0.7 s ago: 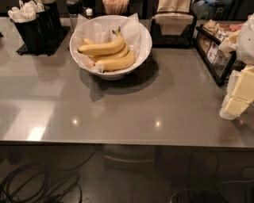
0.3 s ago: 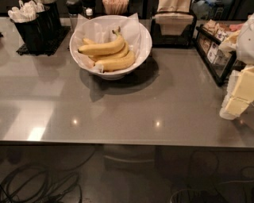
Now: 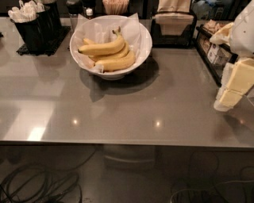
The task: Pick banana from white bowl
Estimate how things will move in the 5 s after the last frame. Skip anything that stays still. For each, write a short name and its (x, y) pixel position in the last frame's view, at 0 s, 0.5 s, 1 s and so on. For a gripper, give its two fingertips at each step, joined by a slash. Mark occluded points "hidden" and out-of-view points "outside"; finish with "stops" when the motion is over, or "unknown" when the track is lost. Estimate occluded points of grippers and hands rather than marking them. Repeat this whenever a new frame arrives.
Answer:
robot gripper: (219, 107)/(211, 40) (194, 86)/(178, 25) (177, 75)/(158, 17) (167, 68)/(147, 14) (155, 61)/(133, 12) (140, 56)/(116, 10) (125, 54)/(104, 10) (117, 54)/(100, 17) (108, 54)/(95, 24) (100, 52)/(92, 32) (98, 53)/(90, 36)

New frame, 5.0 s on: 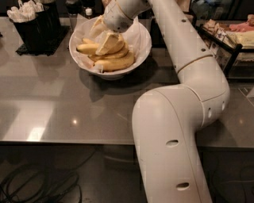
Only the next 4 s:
yellow banana: (103, 46) (103, 46) (103, 46) (104, 45) (107, 42) (110, 34) (112, 22) (99, 18) (85, 14)
robot gripper: (98, 53)/(90, 36) (100, 58)/(92, 34) (101, 59)/(96, 41) (100, 56)/(96, 41) (102, 51)/(99, 38) (106, 46)/(104, 30) (108, 41)/(109, 15) (90, 37)/(91, 12) (71, 33)/(73, 9)

